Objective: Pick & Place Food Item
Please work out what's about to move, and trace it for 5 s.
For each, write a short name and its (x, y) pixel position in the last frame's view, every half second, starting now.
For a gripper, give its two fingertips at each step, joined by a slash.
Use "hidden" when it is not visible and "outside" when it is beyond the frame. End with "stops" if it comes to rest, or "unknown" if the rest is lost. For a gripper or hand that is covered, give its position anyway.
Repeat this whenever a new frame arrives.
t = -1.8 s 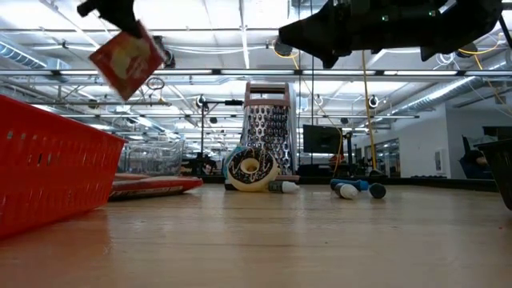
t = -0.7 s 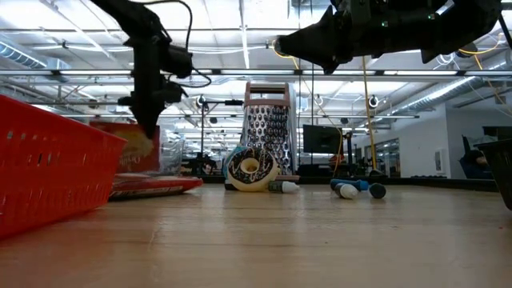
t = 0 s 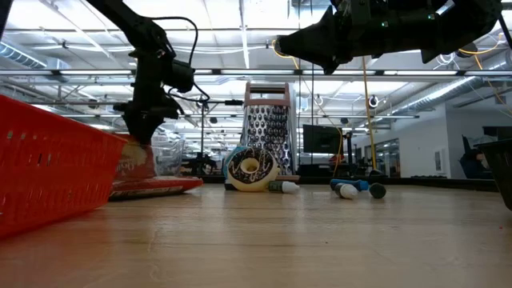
square red snack packet: (122, 161) (128, 175) stops
blue marker: (350, 185) (350, 185) (350, 185) (350, 185) (350, 185) (351, 185) (351, 185) (341, 162) (303, 54) (306, 46) (306, 39)
robot's left gripper: (134, 146)/(141, 148) (125, 134)/(134, 140) (163, 84)/(175, 81) (214, 53)/(220, 41) (217, 77)/(222, 60) (230, 95)/(235, 79) (239, 92)/(244, 75) (241, 85)/(246, 67) (267, 63)/(270, 42) (305, 36)/(309, 13) (306, 45)/(309, 32)
robot's right gripper: (279, 48)/(279, 52) (279, 48)/(279, 53) (282, 76)/(283, 80) (278, 111)/(283, 122) (334, 169)/(342, 167) (353, 191)/(358, 188) (357, 196)/(359, 194) (331, 166)/(333, 168) (308, 62)/(306, 69) (309, 44)/(306, 50) (309, 47)/(306, 52)

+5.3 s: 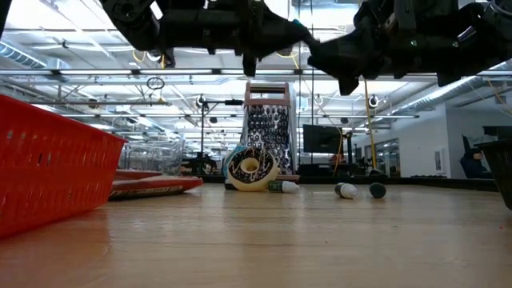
blue marker: (305, 34) (223, 15) (81, 30) (31, 54) hidden hidden hidden hidden hidden hidden hidden
white marker with dark green cap: (377, 190) (377, 190) (377, 190) (377, 190) (377, 190) (377, 190) (377, 190) (372, 190) (342, 186) stops
robot's left gripper: (305, 32)/(305, 28) outside (29, 23)/(20, 4) (17, 64)/(12, 49) (24, 97)/(13, 53) (125, 101)/(113, 67) (208, 94)/(208, 73) (217, 100)/(219, 83) (219, 97)/(222, 80) stops
robot's right gripper: (309, 54)/(306, 62) (311, 71)/(307, 80) (310, 75)/(307, 83) (310, 75)/(307, 83) (310, 82)/(308, 90) (329, 126)/(327, 133) (374, 175)/(367, 178) (382, 198)/(373, 194) (355, 182)/(358, 178) (348, 180)/(342, 172) (351, 203)/(340, 196)

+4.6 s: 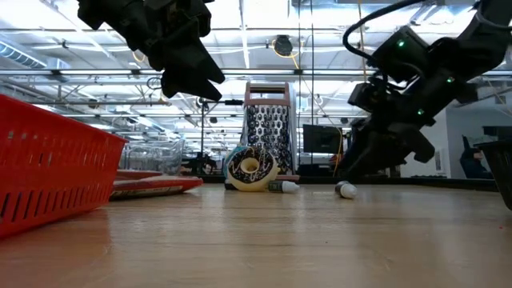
white marker with dark green cap: (344, 187) (342, 187) (336, 186) (314, 145) (287, 98) (282, 85) (279, 80) (276, 75) (208, 46) hidden hidden
robot's left gripper: (220, 97)/(221, 80) (220, 96)/(222, 79) (220, 96)/(222, 80) (232, 81)/(237, 62) (241, 80)/(253, 59) (271, 91)/(282, 67) (272, 94)/(281, 72) (275, 85)/(278, 80) (250, 16)/(248, 6) (37, 73)/(26, 58) (34, 123)/(5, 88)
robot's right gripper: (346, 180)/(340, 174) (353, 206)/(342, 199) (347, 200)/(341, 198) (318, 158)/(315, 158) (289, 106)/(289, 104) (284, 95)/(284, 93) (284, 95)/(284, 93) (284, 96)/(284, 94) (285, 101)/(287, 100) (286, 105)/(288, 103) (287, 105)/(289, 104)

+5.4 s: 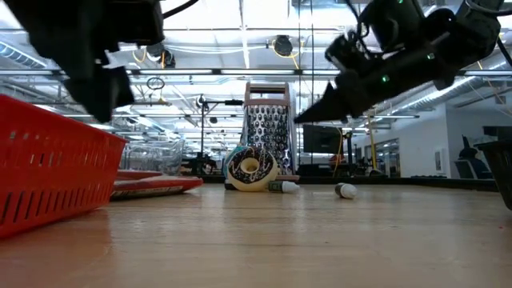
white marker with brown cap: (346, 190) (346, 190) (346, 190) (344, 190) (342, 190) (340, 190) (340, 189) (333, 180) (290, 109) (289, 97) (288, 85)
robot's left gripper: (103, 118)/(79, 80) (187, 126)/(183, 109) (196, 125)/(195, 108) (200, 121)/(199, 104) (200, 122)/(199, 105) (200, 122)/(199, 105) (201, 122)/(199, 105) (222, 103)/(224, 85) (265, 88)/(276, 70) (279, 100)/(291, 83) (300, 102)/(313, 83)
robot's right gripper: (294, 125)/(296, 125) (346, 170)/(338, 172) (362, 191)/(353, 190) (344, 187)/(333, 181) (338, 209)/(322, 196) (349, 203)/(336, 195) (351, 204)/(340, 198) (333, 190)/(330, 188) (287, 117)/(287, 112) (287, 98)/(287, 93) (286, 99)/(286, 94)

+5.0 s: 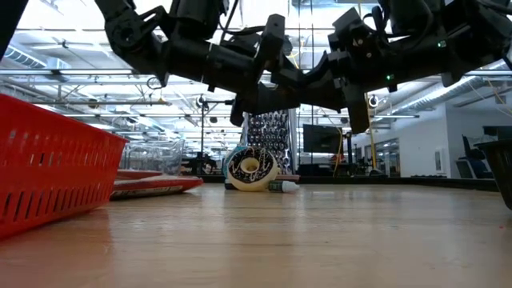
white marker with brown cap: (288, 85) (288, 84) (246, 66) (139, 46) hidden hidden hidden hidden hidden hidden hidden
long red food pouch: (149, 187) (149, 187) (149, 187) (149, 187) (149, 187) (149, 187) (149, 187) (149, 187) (148, 178) (139, 146) (130, 114)
robot's left gripper: (300, 102)/(313, 83) (304, 104)/(309, 96) (278, 70)/(281, 65) (158, 52)/(151, 38) outside (106, 119)/(94, 103) (172, 146)/(183, 140) (172, 188)/(195, 186) (174, 197)/(187, 196) (183, 178)/(183, 178) (172, 110)/(172, 110)
robot's right gripper: (286, 99)/(286, 94) (287, 103)/(287, 97) (287, 101)/(291, 95) (289, 114)/(293, 110) (290, 116)/(294, 112) (290, 117)/(294, 113) (290, 117)/(294, 114) (291, 120)/(295, 116) stops

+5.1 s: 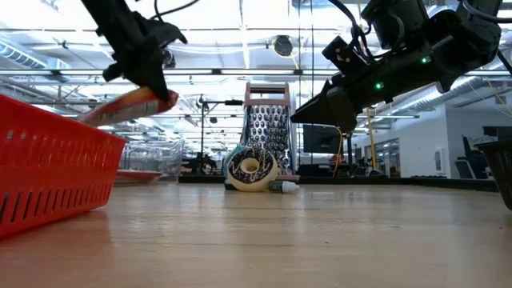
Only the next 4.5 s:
long red food pouch: (128, 108) hidden hidden hidden hidden hidden (111, 94) (120, 123) (120, 151) (119, 155)
robot's left gripper: (168, 102)/(168, 102) (187, 59)/(187, 59) outside outside outside (188, 14)/(188, 14) (145, 68)/(145, 68) (153, 119)/(153, 119) (149, 150)/(149, 150) (147, 152)/(148, 152)

